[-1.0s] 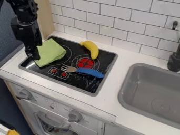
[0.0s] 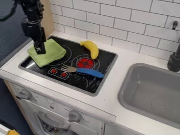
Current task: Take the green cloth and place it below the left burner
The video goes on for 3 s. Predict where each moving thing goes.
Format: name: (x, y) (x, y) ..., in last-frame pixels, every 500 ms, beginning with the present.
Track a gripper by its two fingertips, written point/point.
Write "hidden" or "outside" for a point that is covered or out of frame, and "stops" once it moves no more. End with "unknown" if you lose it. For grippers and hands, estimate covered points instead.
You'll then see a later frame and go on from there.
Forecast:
green cloth: (47, 53) (46, 52) (46, 53) (42, 60) (35, 67) (34, 69) (37, 70)
robot gripper: (42, 54)/(43, 49) (45, 55)/(47, 50) (46, 56)/(47, 52) (41, 64)/(43, 60) (34, 71)/(36, 67) (32, 71)/(33, 67) (34, 66)/(36, 62)

